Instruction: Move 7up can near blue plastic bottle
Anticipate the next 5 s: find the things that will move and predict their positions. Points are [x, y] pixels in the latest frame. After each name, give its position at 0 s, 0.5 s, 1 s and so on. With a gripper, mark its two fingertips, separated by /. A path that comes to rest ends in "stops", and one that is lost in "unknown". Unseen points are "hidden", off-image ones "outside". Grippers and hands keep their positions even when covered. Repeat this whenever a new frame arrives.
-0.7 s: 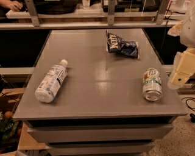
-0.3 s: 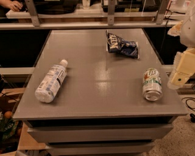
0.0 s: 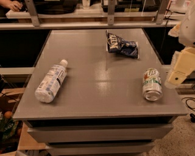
7up can: [152, 84] [152, 84] [152, 84] [152, 84] [152, 84] [152, 84] [147, 88] [141, 91] [140, 92] [137, 83] [133, 74]
robot gripper: [169, 86]/[169, 34] [158, 85]/[172, 42] [149, 83]/[174, 50] [140, 79]/[176, 58] [132, 75]/[178, 66] [124, 78]/[172, 73] [124, 82]/[160, 79] [127, 86]/[148, 84] [129, 87]/[144, 83] [125, 80]/[140, 74] [121, 75]/[133, 66]

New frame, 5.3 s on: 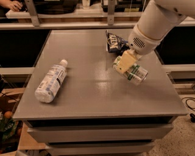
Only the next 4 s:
7up can: [130, 70] [123, 71] [110, 73] [96, 75] [84, 76] [77, 77] stops
robot gripper: [119, 72]/[130, 62] [113, 74]/[122, 62] [100, 77]/[108, 64] [87, 81]/[92, 67] [76, 84]/[80, 69] [69, 85]/[73, 70] [66, 88]/[70, 67] [63, 91]/[68, 64] [61, 95]/[66, 60]

